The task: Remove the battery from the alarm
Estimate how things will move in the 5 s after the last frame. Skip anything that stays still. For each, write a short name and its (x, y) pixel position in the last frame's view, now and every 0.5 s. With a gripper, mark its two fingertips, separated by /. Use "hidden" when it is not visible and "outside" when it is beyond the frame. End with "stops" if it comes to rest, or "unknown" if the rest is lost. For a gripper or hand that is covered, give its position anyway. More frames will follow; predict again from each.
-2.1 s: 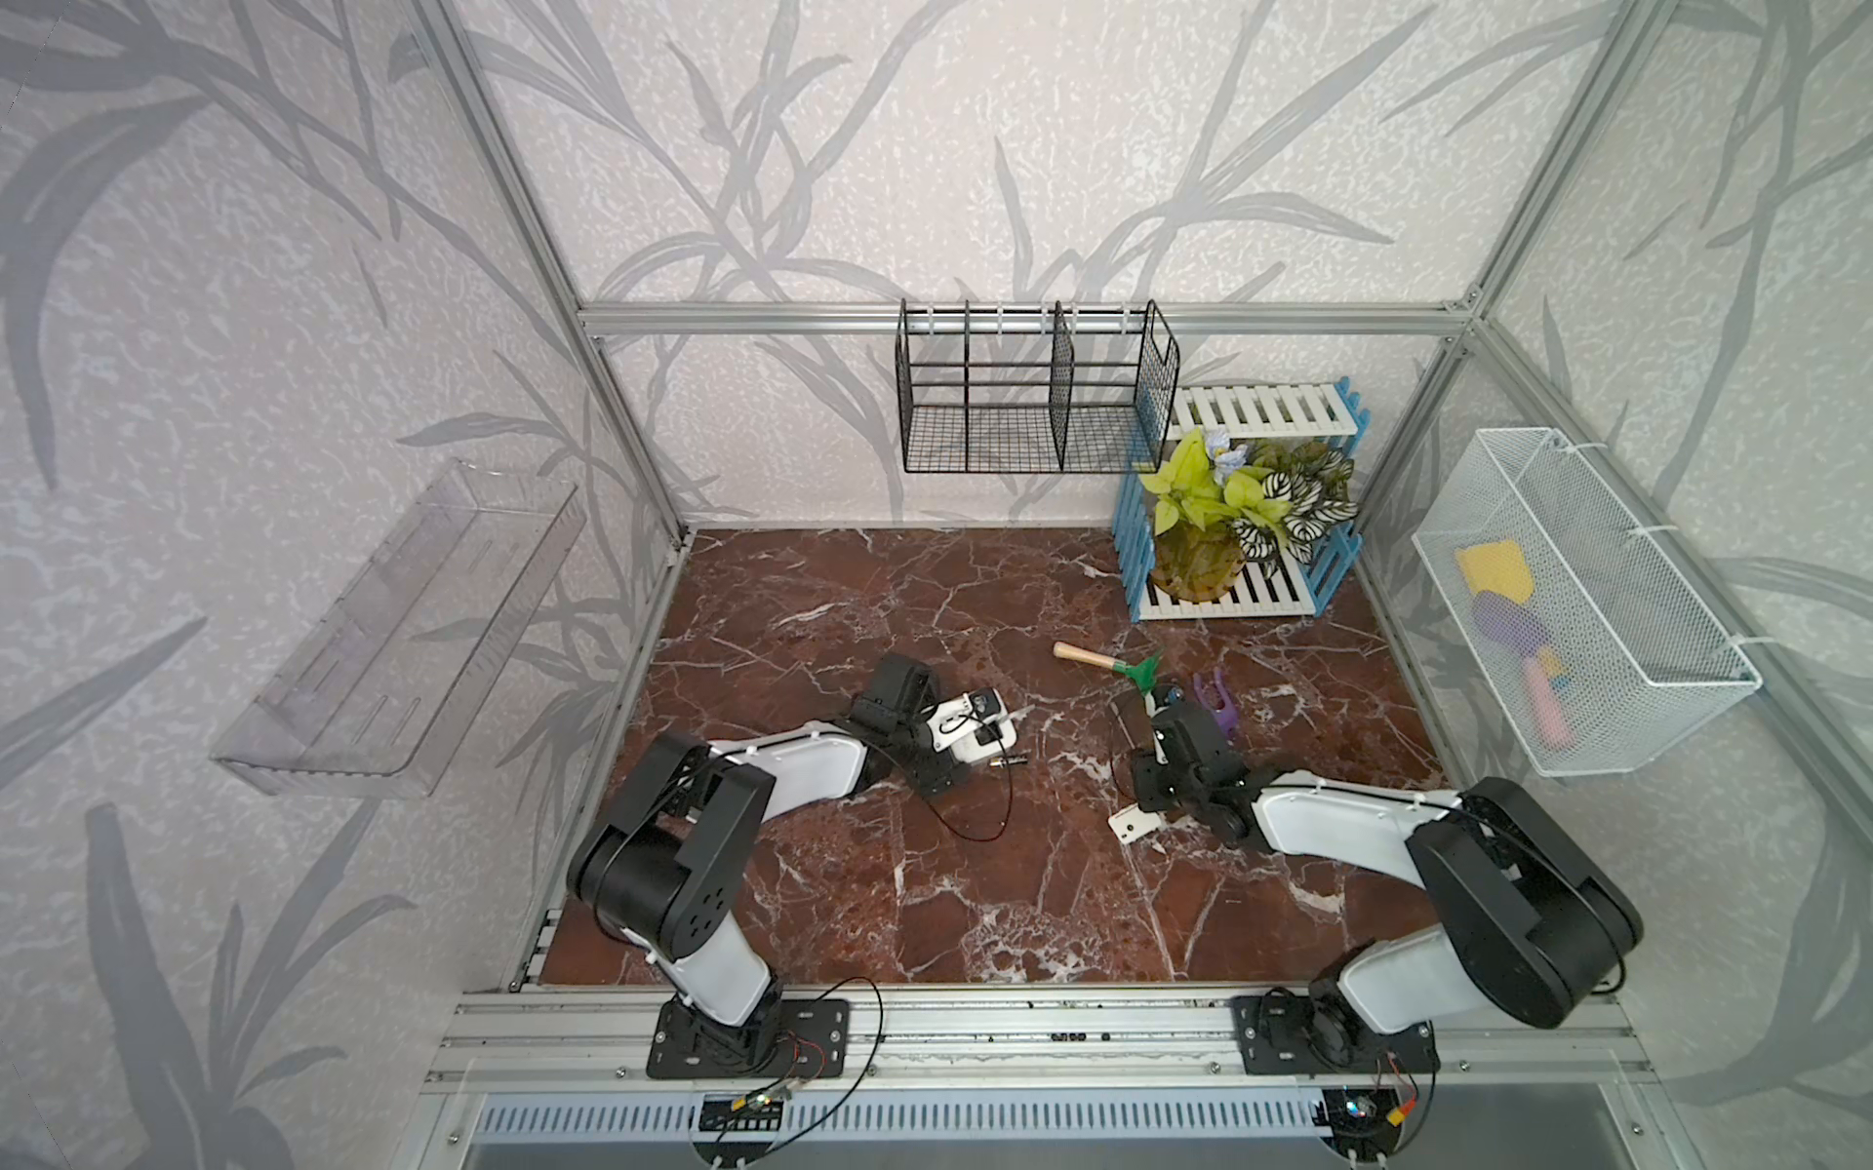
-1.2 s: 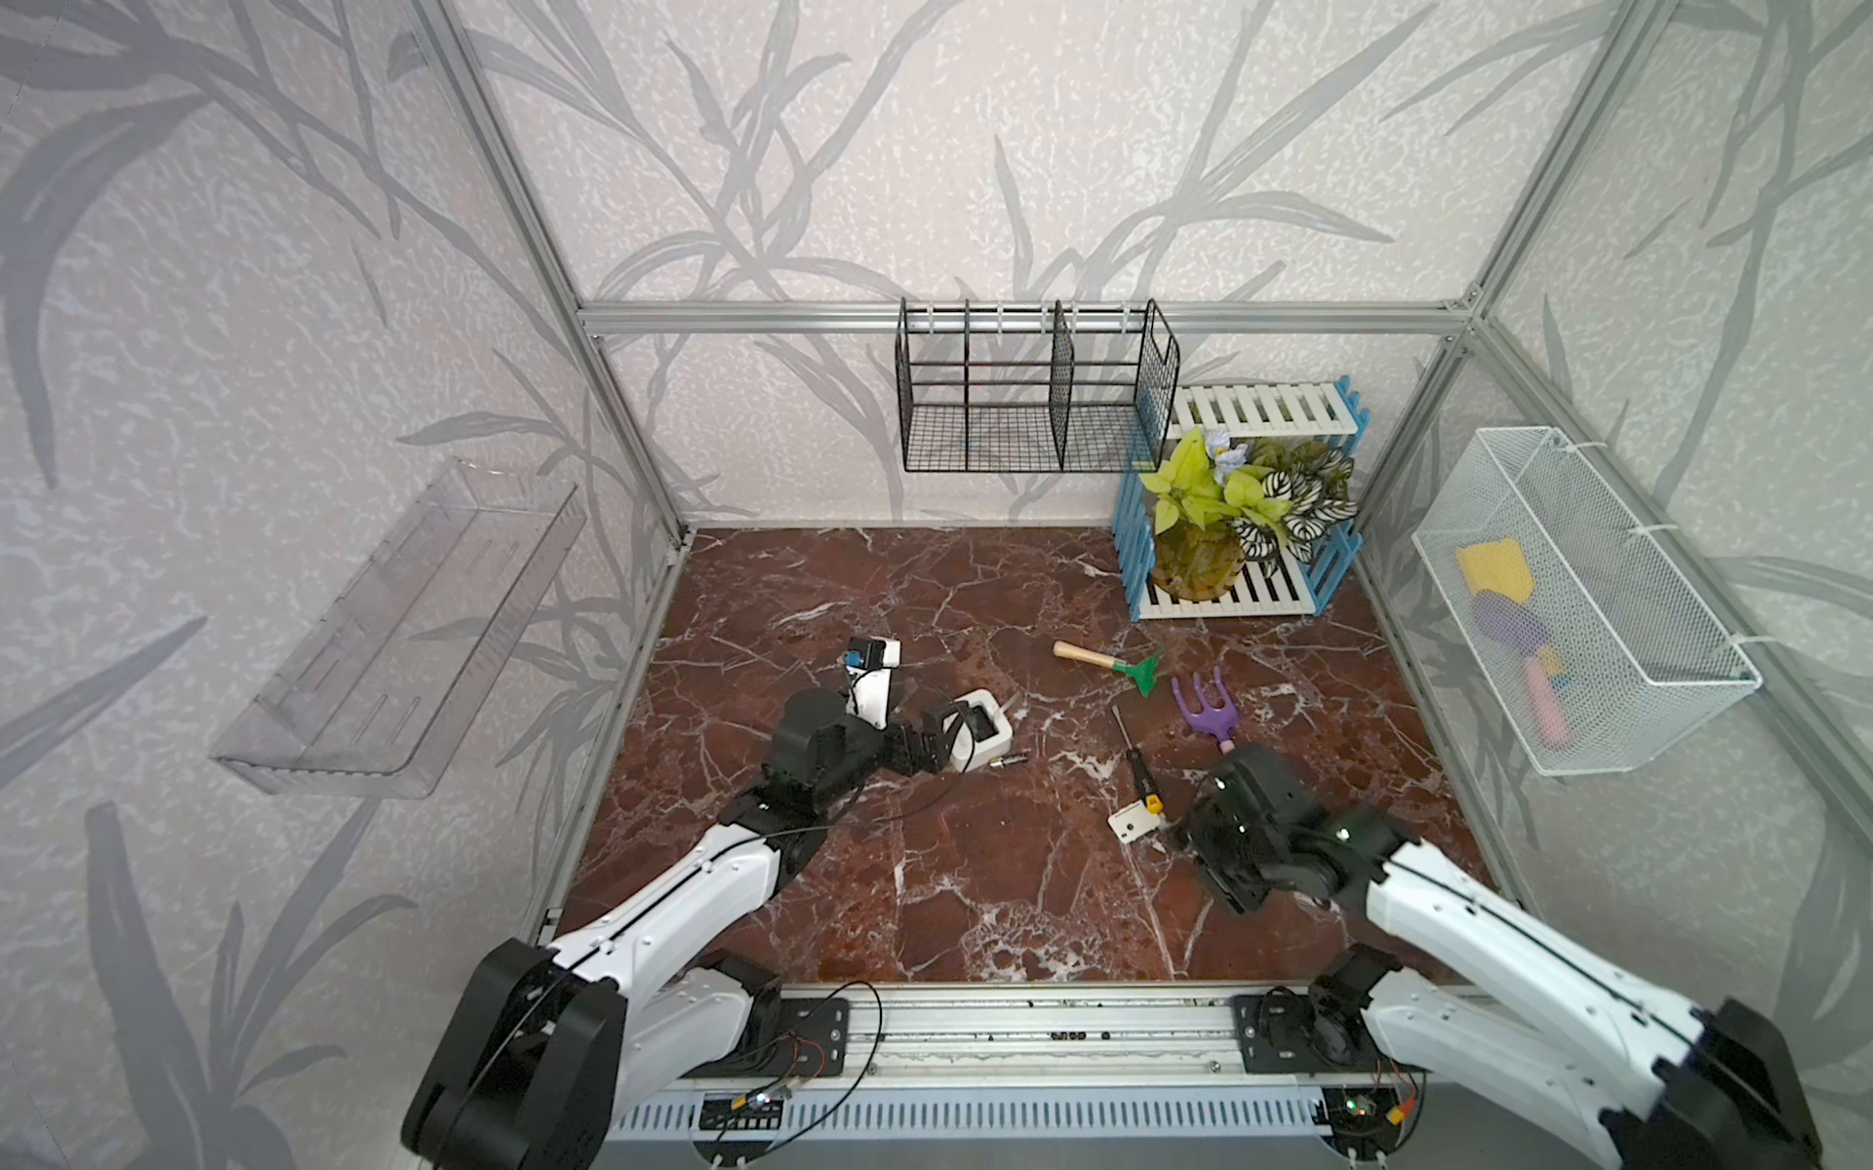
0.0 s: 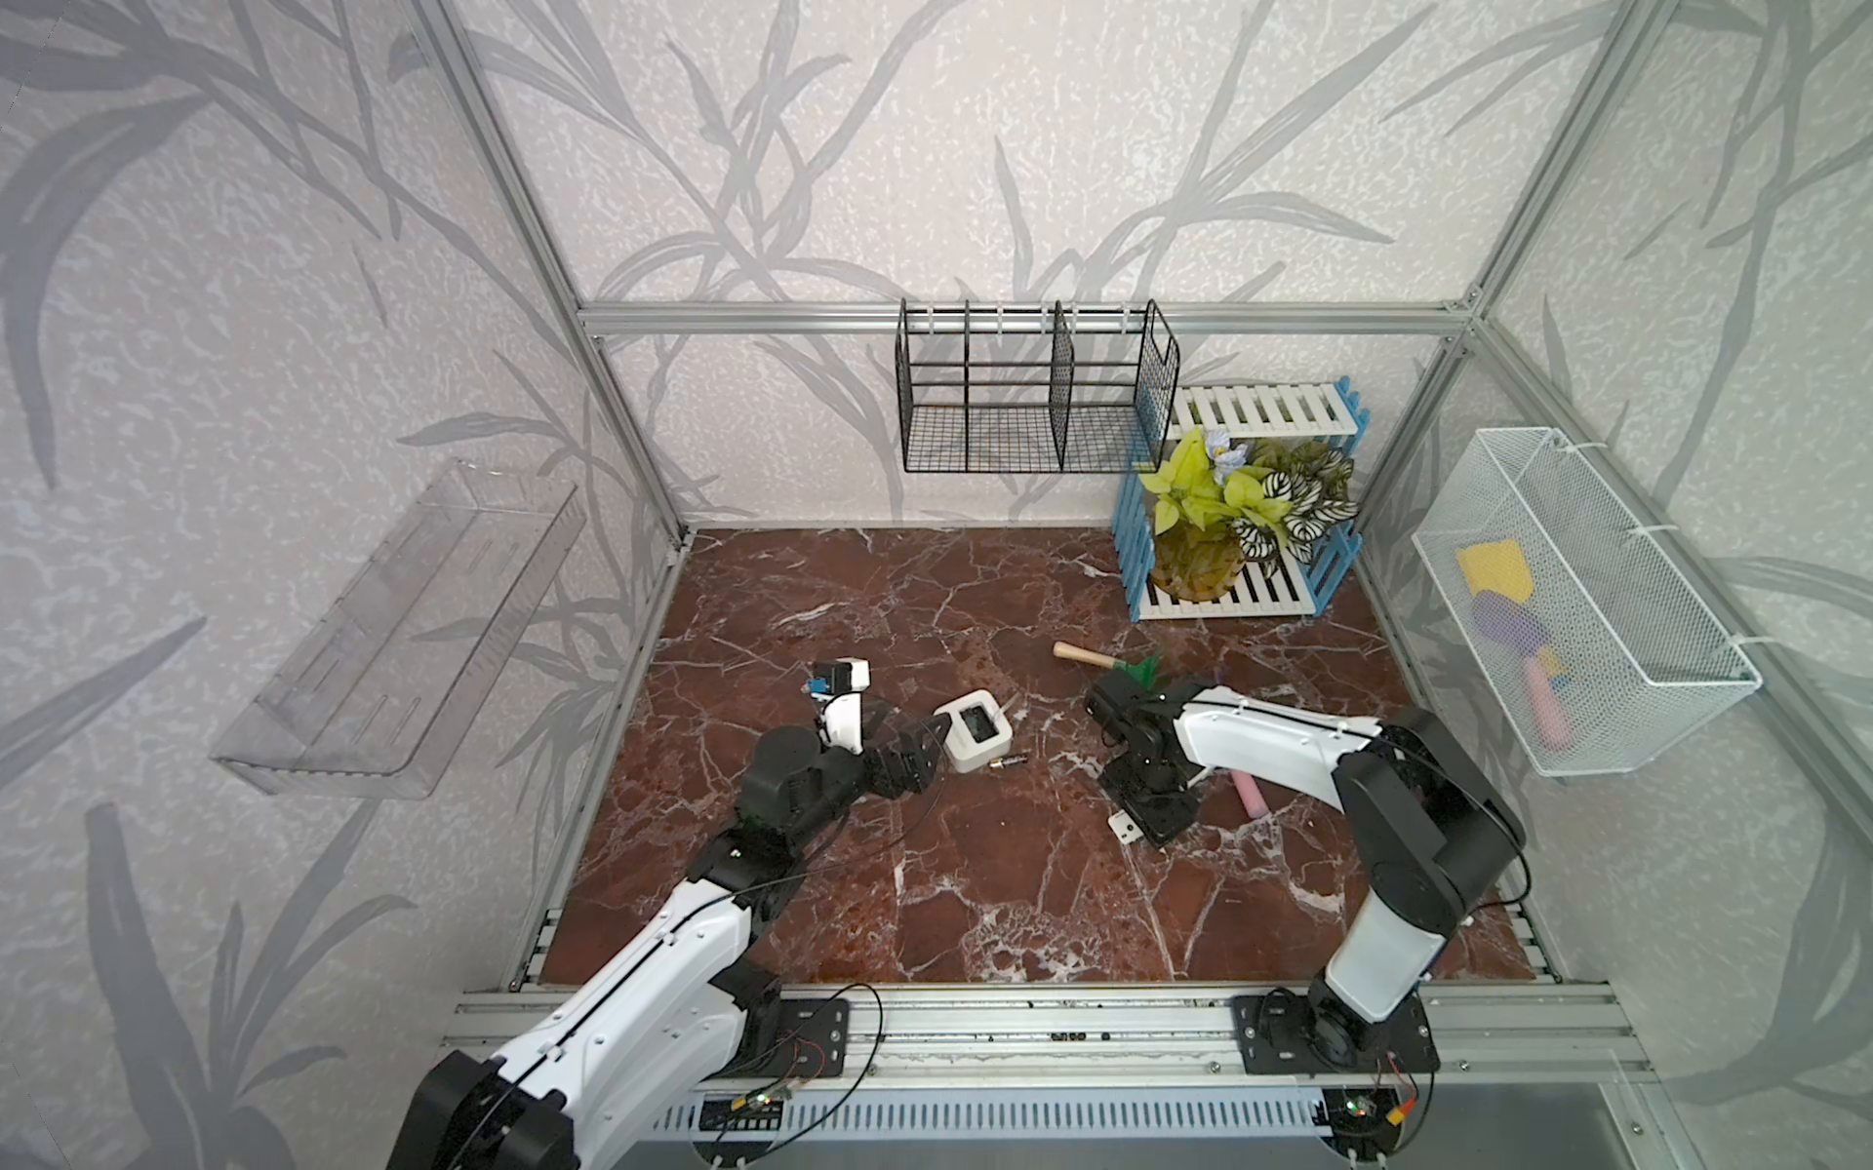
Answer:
small white battery cover: (1133, 822) (1129, 816) (1125, 810) (1121, 804) (1119, 798) (1106, 766) (1054, 684) (1057, 676) (1062, 690) (1066, 712) (1070, 733)
left gripper: (931, 766)/(948, 717) (985, 785)/(994, 744) (1040, 803)/(1040, 771) (1095, 822)/(1086, 799) (1109, 811)/(1100, 792) (1099, 779)/(1089, 763) (1042, 731)/(1033, 708) (1048, 711)/(1036, 696) (1054, 720)/(1042, 705) (1047, 738)/(1034, 716) (1040, 757)/(1026, 726)
right gripper: (1147, 839)/(1118, 801) (1143, 835)/(1116, 797) (1139, 830)/(1114, 792) (1135, 825)/(1112, 787) (1133, 819)/(1110, 781) (1150, 769)/(1139, 739) (1171, 722)/(1165, 696) (1077, 682)/(1068, 661) (1065, 690)/(1057, 673) (1073, 708)/(1068, 693) (1081, 725)/(1080, 713)

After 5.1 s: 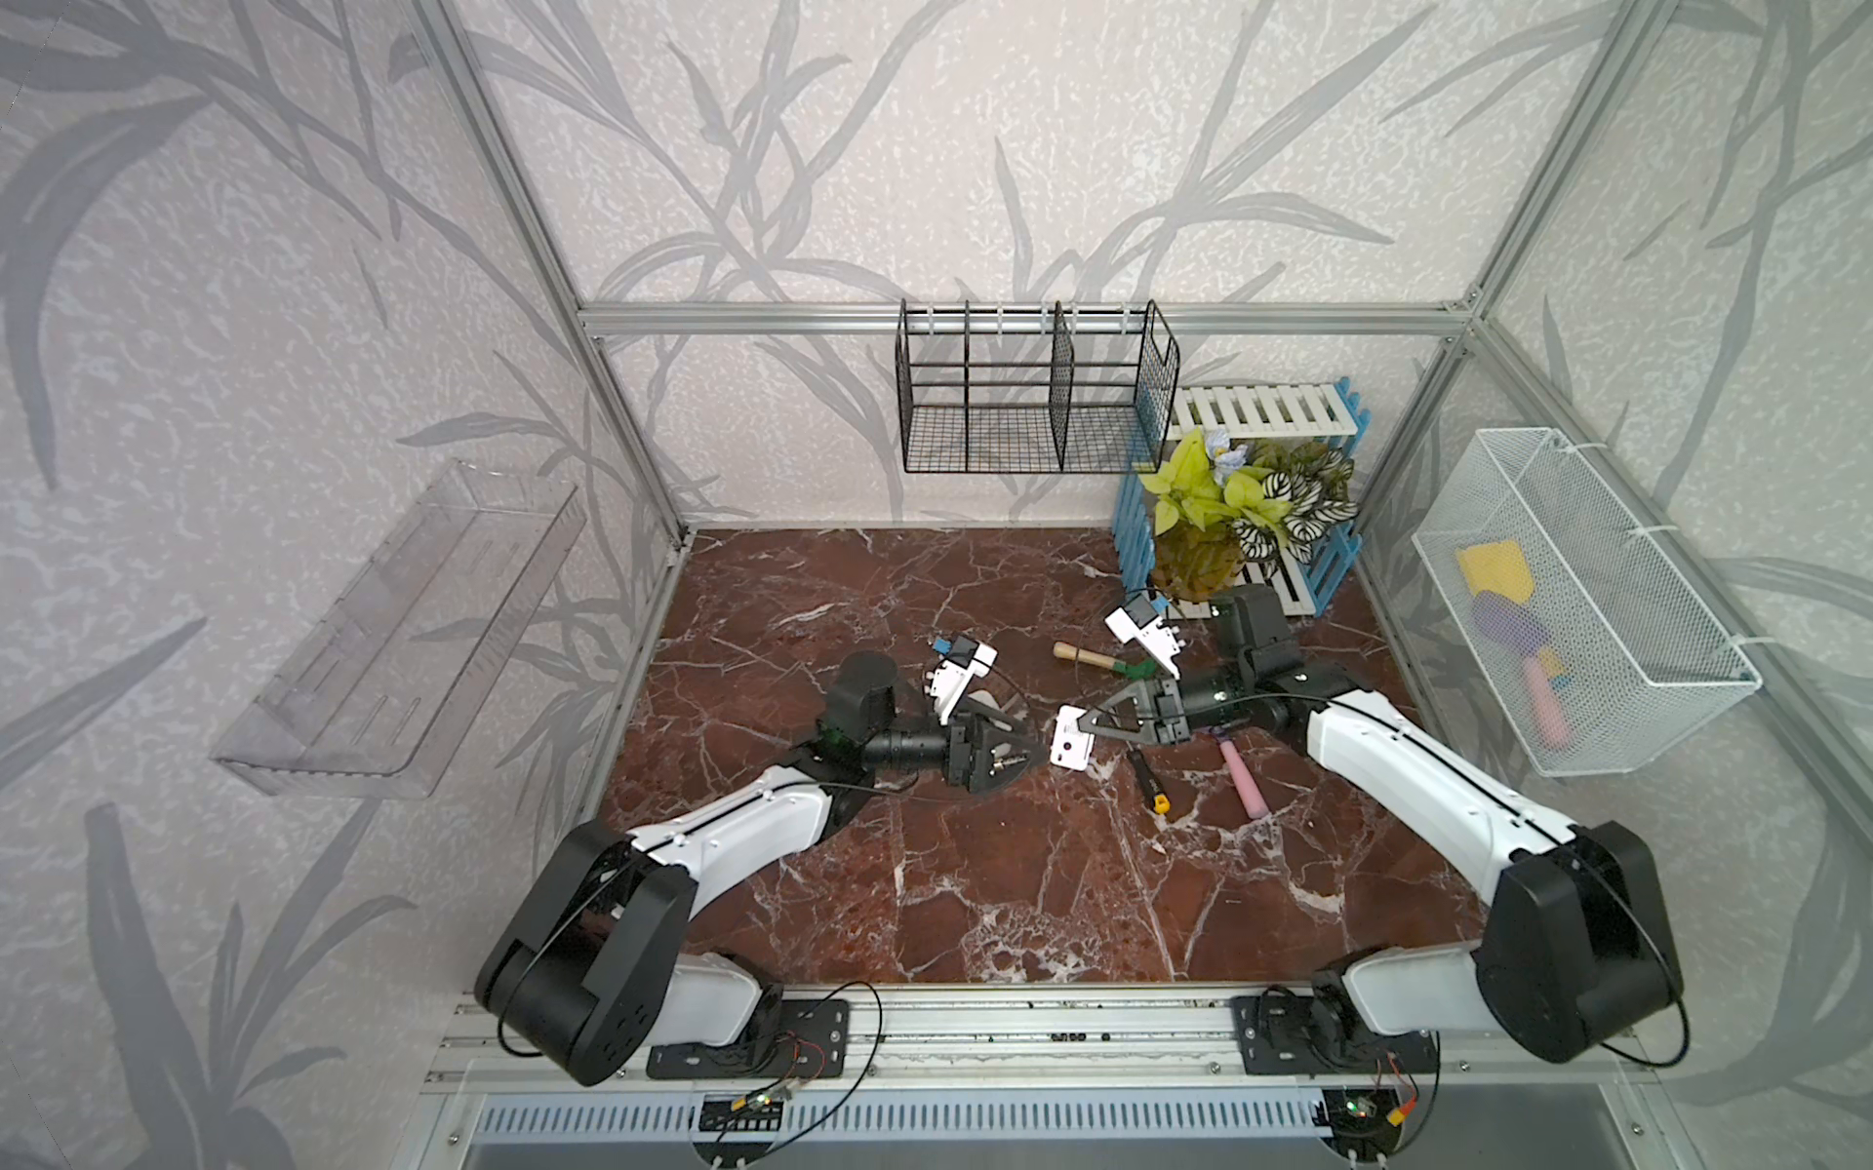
white square alarm clock: (975, 728) (975, 728) (975, 728) (975, 728) (975, 728) (975, 728) (975, 728) (996, 756) (1023, 791) (1048, 822) (1062, 839)
small white battery cover: (1071, 737) (1071, 733) (1067, 712) (1063, 705) (1090, 700) (1100, 708) (1100, 711) (1109, 726) (1119, 745) (1122, 771) (1097, 825)
left gripper: (1039, 760)/(1024, 728) (1060, 752)/(1049, 730) (1064, 731)/(1055, 714) (1062, 725)/(1054, 710) (997, 770)/(967, 732) (959, 788)/(936, 732) (968, 780)/(941, 722) (989, 804)/(961, 744) (1010, 837)/(985, 774) (1030, 867)/(1007, 802) (1042, 886)/(1021, 819)
right gripper: (1083, 728)/(1083, 717) (1081, 726)/(1081, 712) (1069, 714)/(1069, 700) (1068, 706)/(1068, 691) (1096, 698)/(1096, 686) (1106, 706)/(1106, 694) (1106, 708)/(1106, 696) (1114, 723)/(1114, 711) (1124, 742)/(1124, 731) (1128, 768)/(1128, 757) (1103, 822)/(1103, 810)

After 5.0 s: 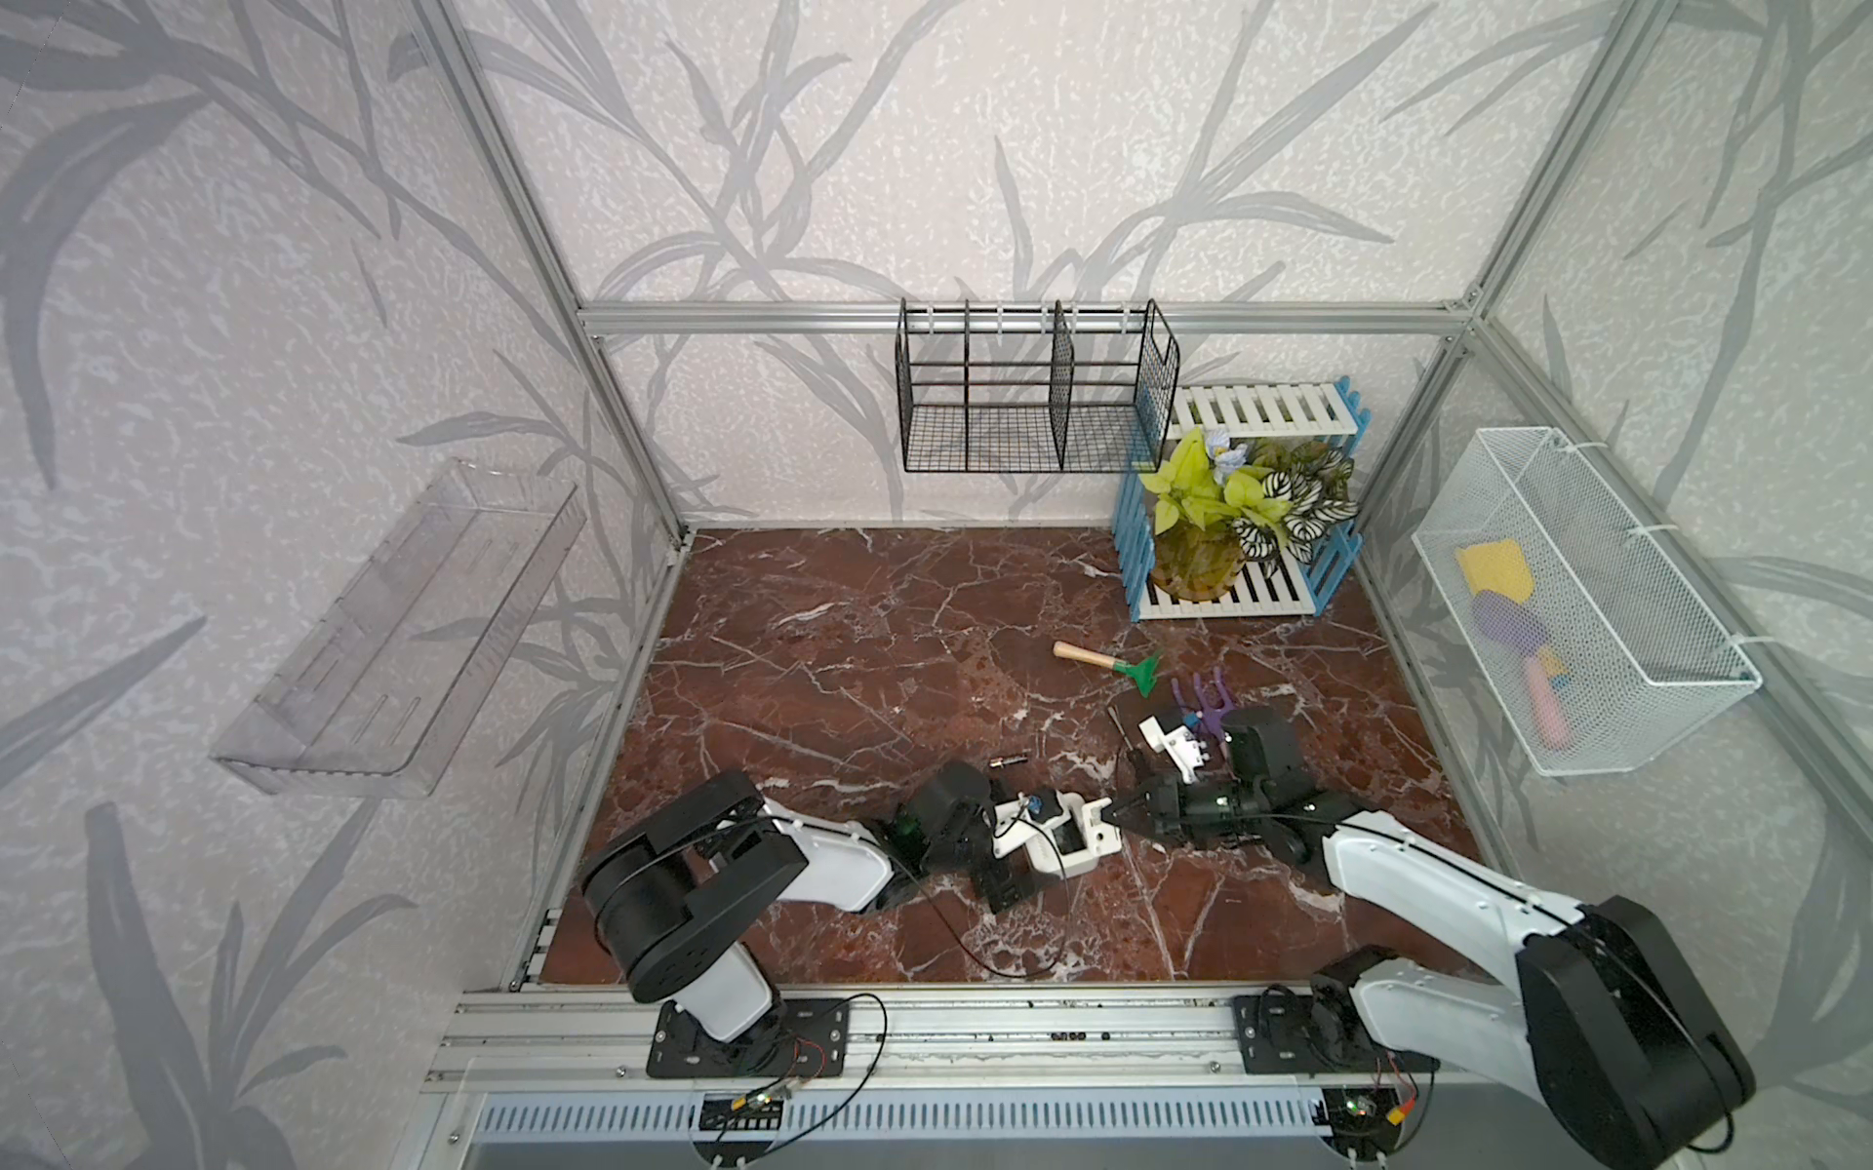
small white battery cover: (1097, 825) (1062, 828) stops
right gripper: (1103, 822)/(1103, 810) (1068, 819)/(1068, 807) (1065, 819)/(1065, 807) (1065, 822)/(1065, 810) (1062, 822)/(1062, 810) (1062, 822)/(1062, 810) (1061, 821)/(1061, 810) (1057, 821)/(1057, 809) (1059, 831)/(1058, 820) (1062, 842)/(1059, 830) (1067, 851)/(1064, 839)

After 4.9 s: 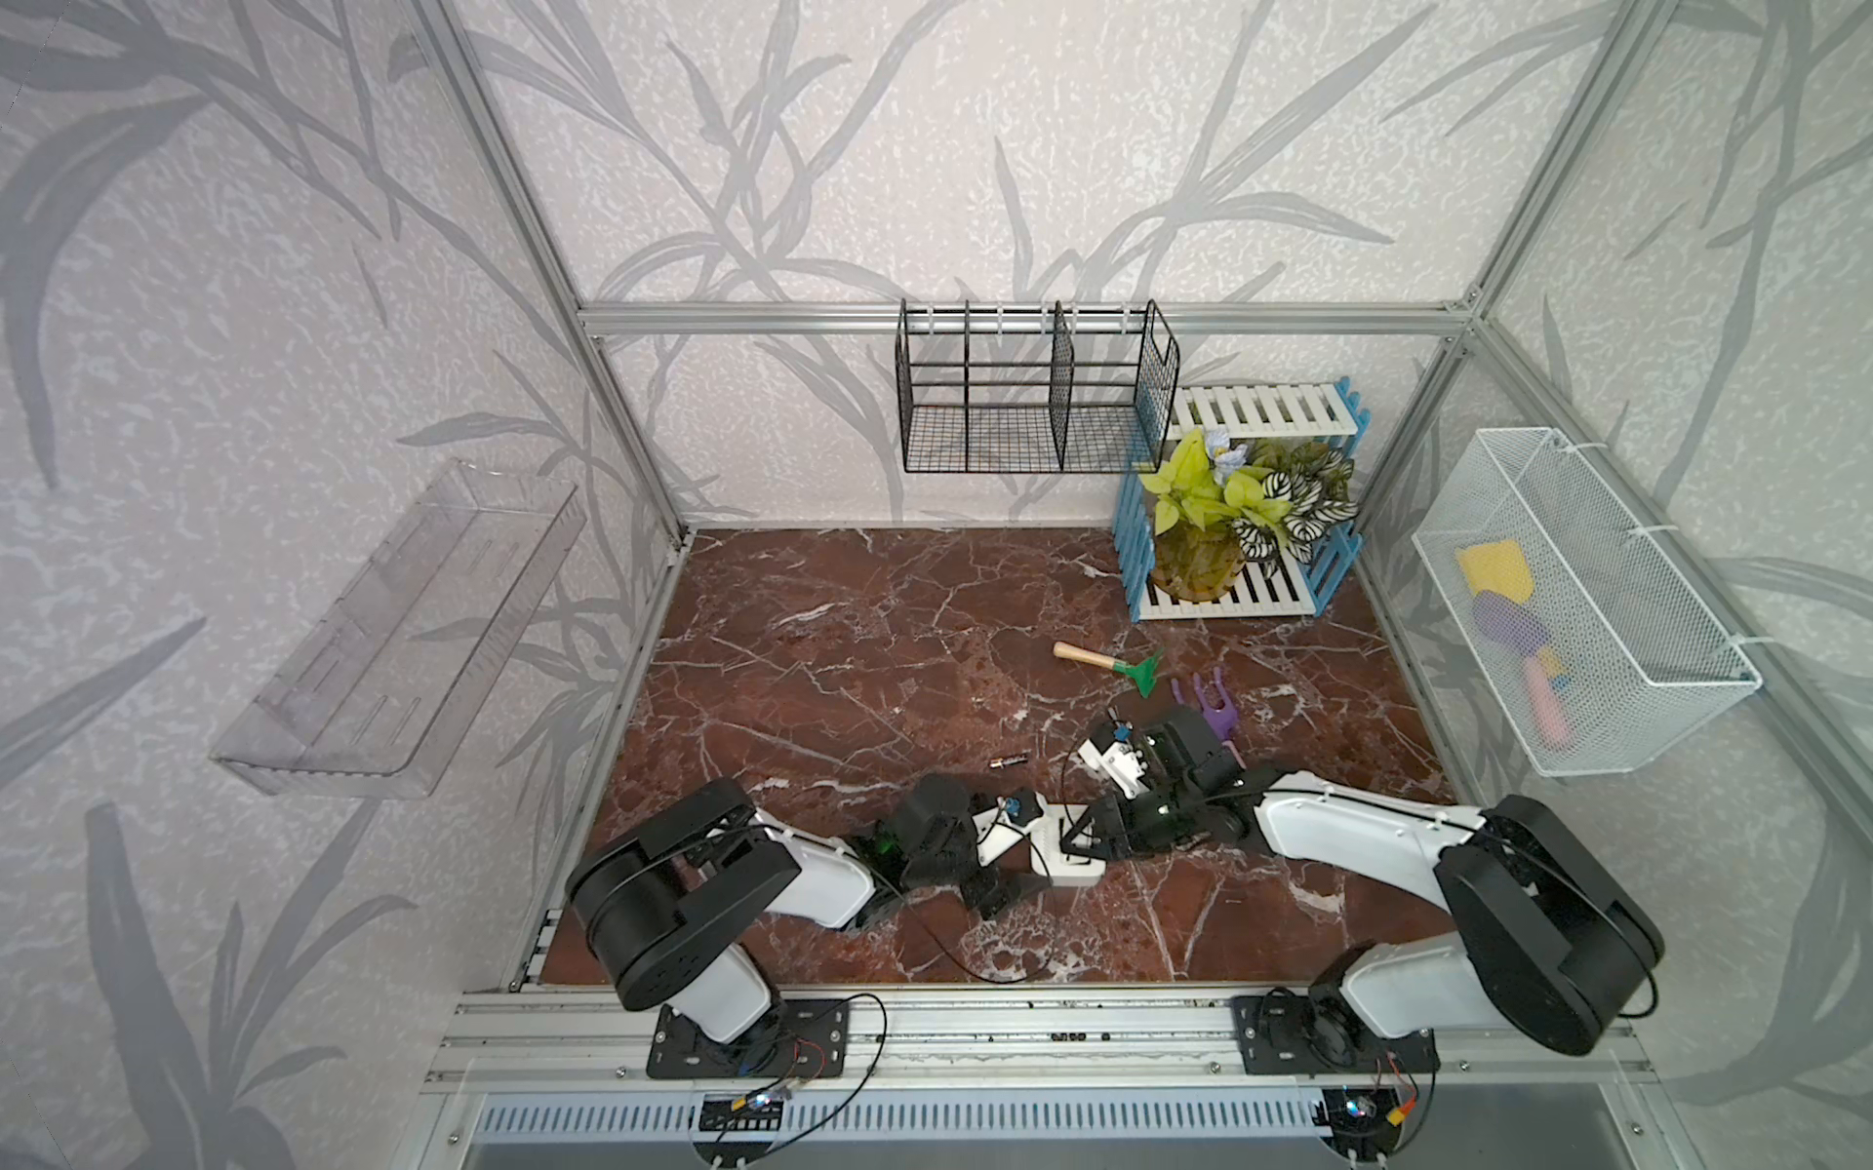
left gripper: (1045, 886)/(1030, 819) (1046, 886)/(1032, 819) (1047, 886)/(1033, 819) (1046, 885)/(1030, 817) (1047, 874)/(1026, 815) (1047, 844)/(1034, 805) (1052, 825)/(1052, 802) (1075, 839)/(1066, 822) (1086, 847)/(1077, 831) (1075, 838)/(1066, 823) (1047, 820)/(1039, 805)

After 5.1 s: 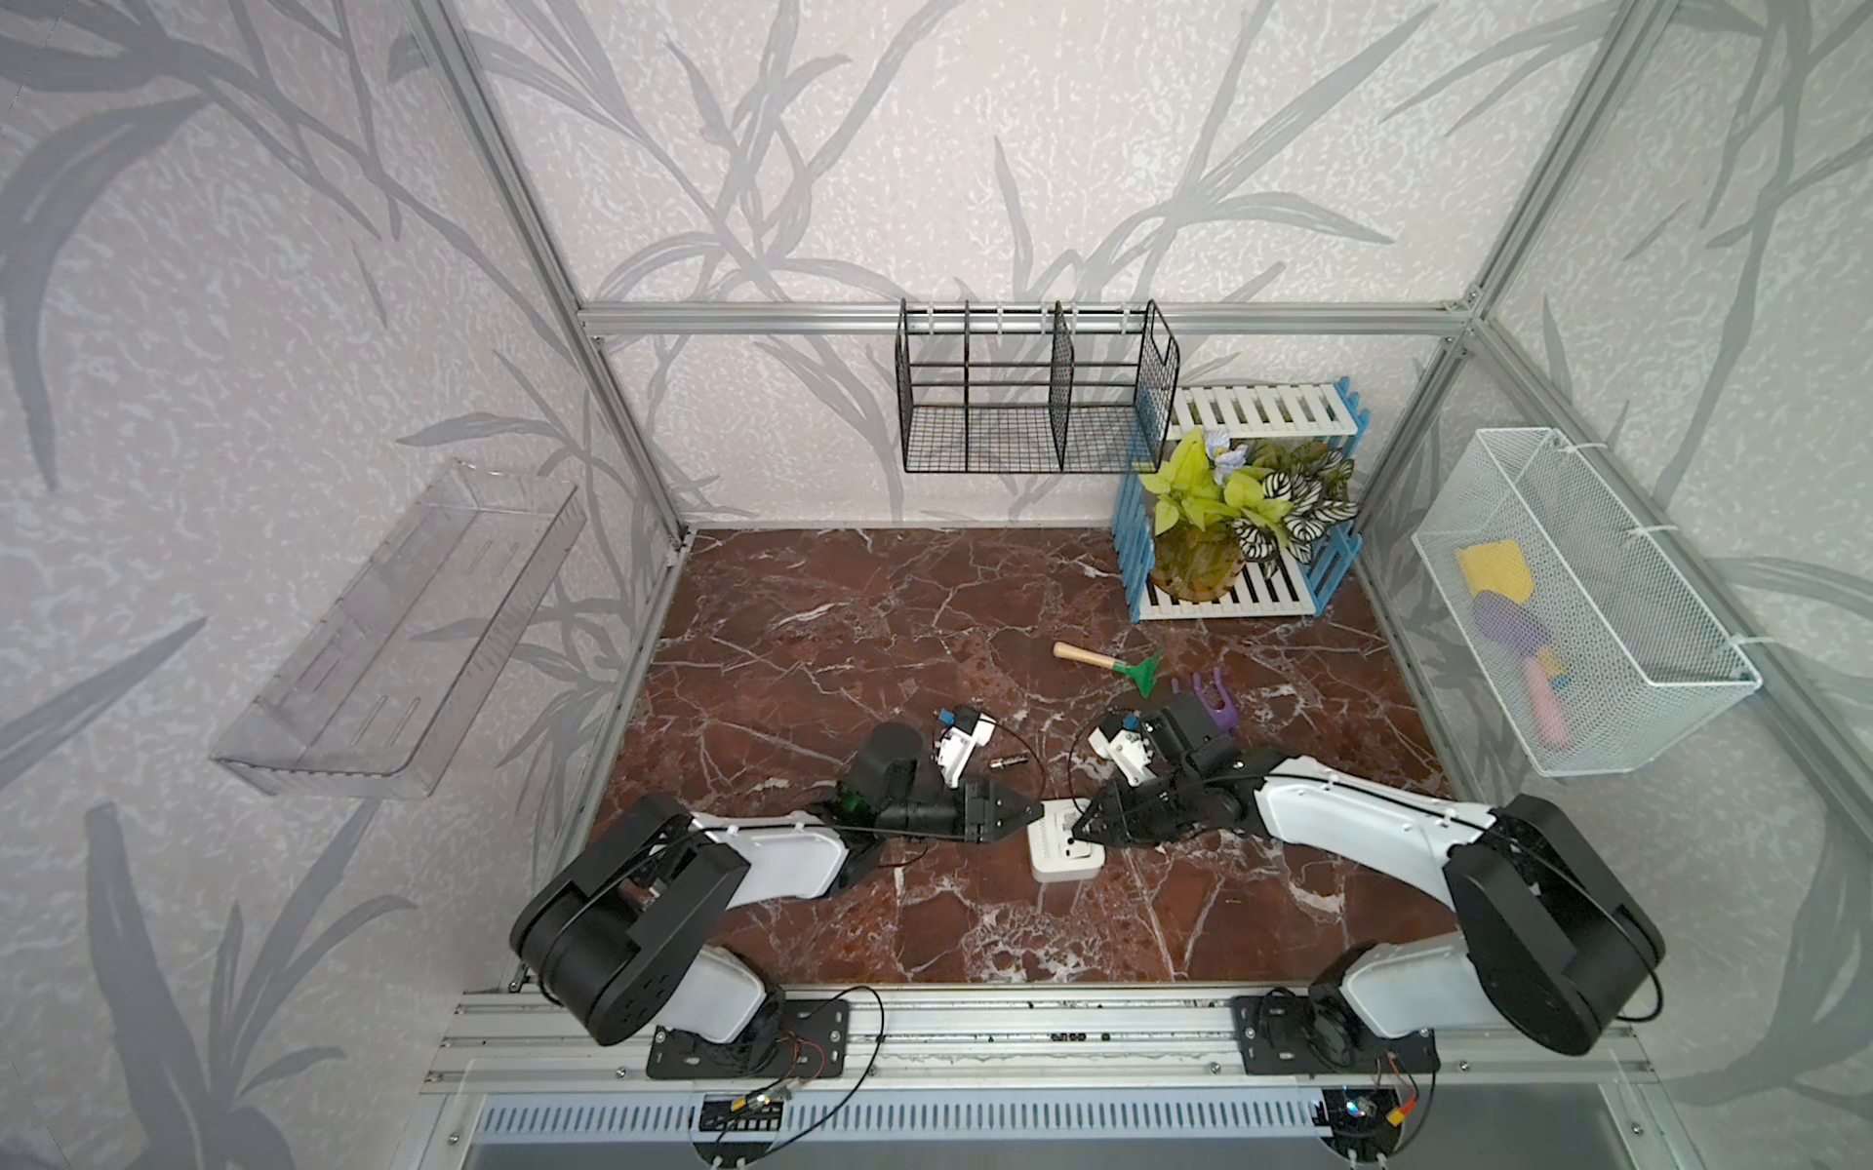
left gripper: (1042, 816)/(1033, 801) (1039, 821)/(1030, 807) (1036, 827)/(1028, 812) (1036, 828)/(1027, 813) (1025, 818)/(1020, 800) (971, 798)/(980, 762) (890, 784)/(896, 720) (890, 784)/(898, 720) (893, 784)/(902, 720) (916, 807)/(937, 746) (992, 819)/(954, 720)
right gripper: (1074, 839)/(1071, 828) (1077, 839)/(1074, 828) (1079, 839)/(1076, 828) (1075, 835)/(1072, 823) (1070, 824)/(1067, 810) (1111, 794)/(1098, 770) (1185, 803)/(1177, 765) (1112, 883)/(1092, 831) (1097, 875)/(1083, 819) (1086, 880)/(1074, 822) (1089, 863)/(1100, 787)

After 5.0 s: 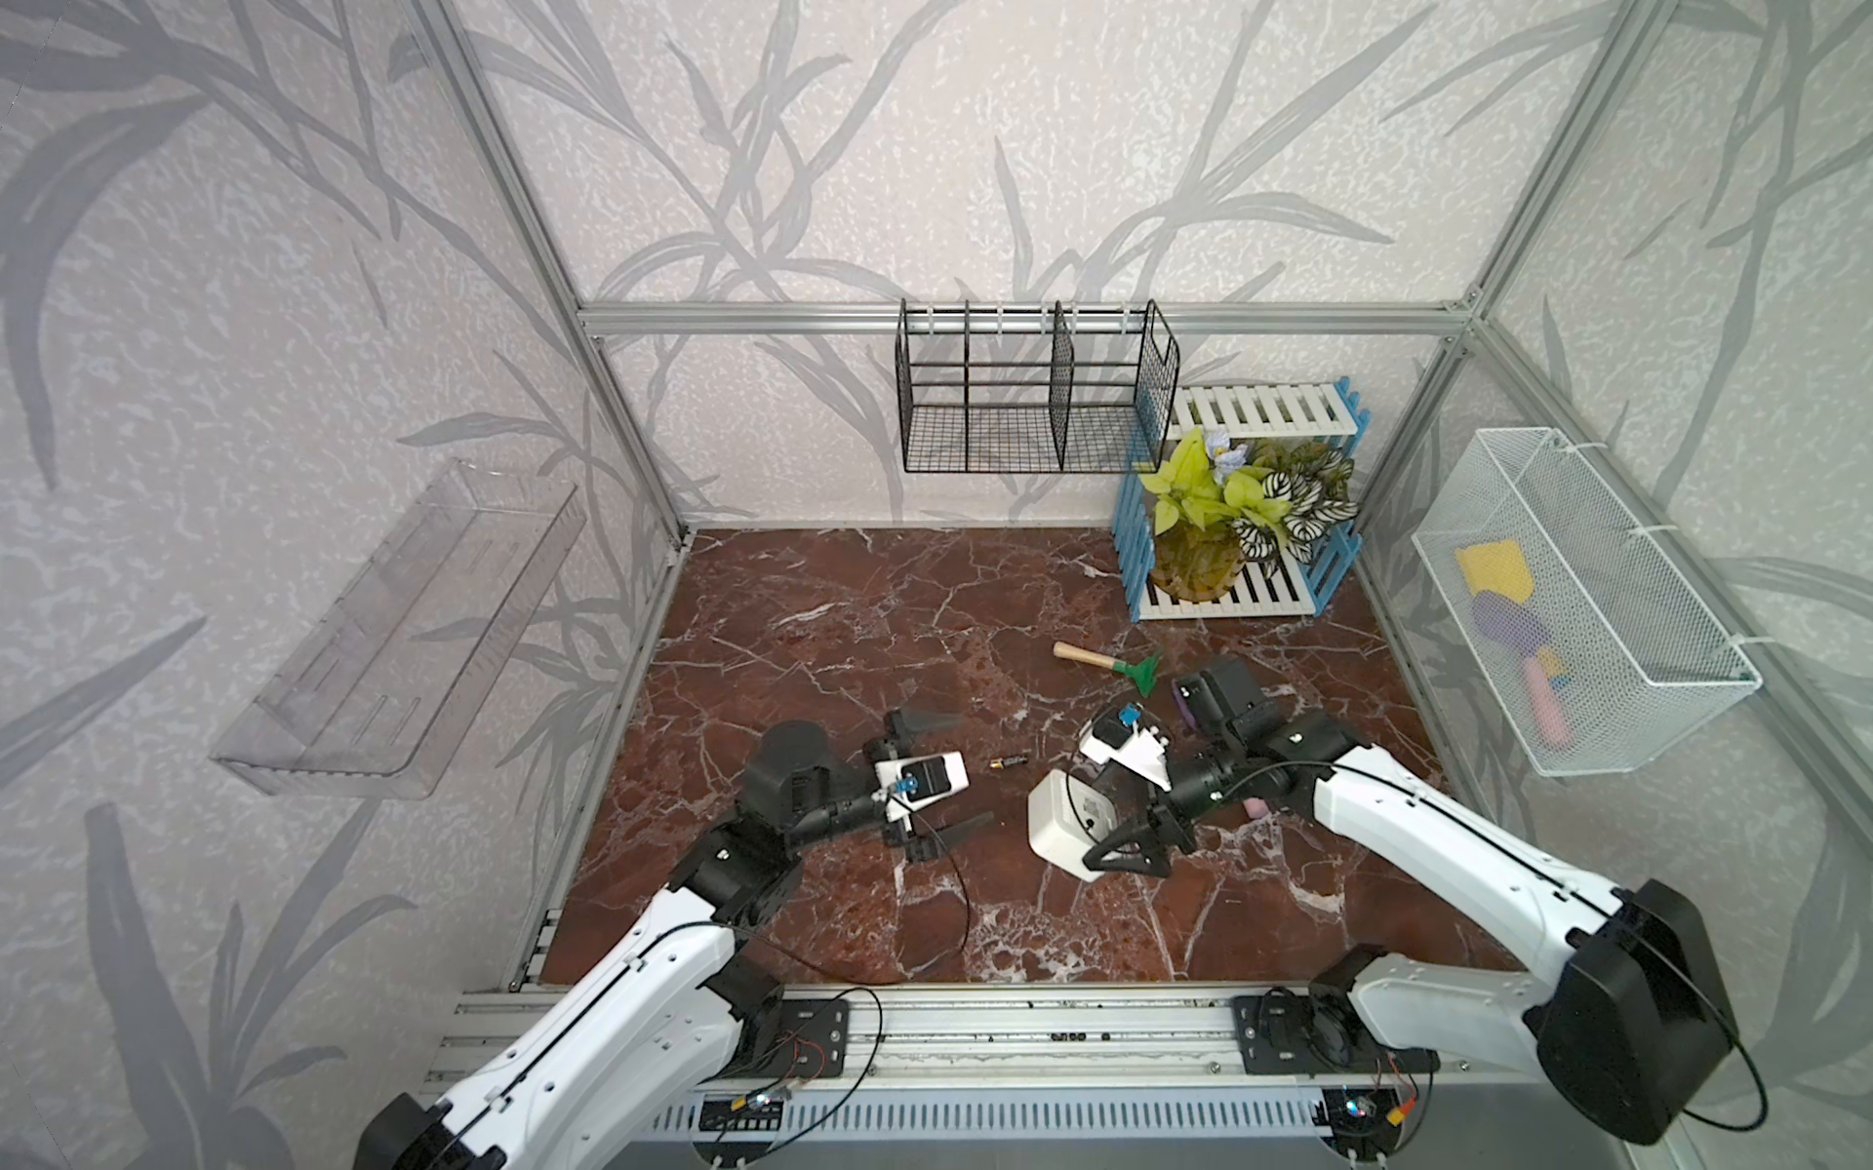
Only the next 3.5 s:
white square alarm clock: (1071, 822) (1065, 837) (1071, 872) (1073, 866) (1075, 861) (1083, 851) (1088, 829) (1083, 822)
left gripper: (992, 819)/(954, 720) (1024, 860)/(1030, 752) (1042, 886)/(1059, 825) (1051, 878)/(1055, 825) (1061, 870)/(1051, 825) (1075, 854)/(1056, 818) (1068, 794)/(1048, 769) (925, 777)/(919, 739)
right gripper: (1089, 863)/(1100, 787) (1086, 872)/(1095, 796) (1086, 892)/(1089, 816) (1128, 863)/(1125, 790) (1169, 834)/(1162, 764) (1216, 810)/(1202, 743) (1251, 798)/(1243, 743) (1248, 762)/(1245, 720)

